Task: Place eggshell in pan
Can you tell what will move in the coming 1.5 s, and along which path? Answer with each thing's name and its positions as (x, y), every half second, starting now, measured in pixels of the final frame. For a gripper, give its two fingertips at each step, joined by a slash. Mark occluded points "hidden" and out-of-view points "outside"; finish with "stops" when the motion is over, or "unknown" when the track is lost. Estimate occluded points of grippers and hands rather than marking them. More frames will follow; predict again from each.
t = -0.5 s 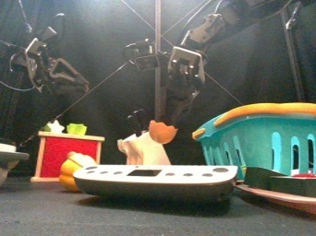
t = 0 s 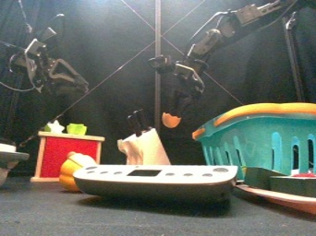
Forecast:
orange-brown eggshell: (171, 120) (189, 134) (196, 142) hidden
right gripper: (176, 117)/(172, 117) (192, 132)/(189, 131) (199, 141)/(196, 139) (207, 143)/(200, 141)

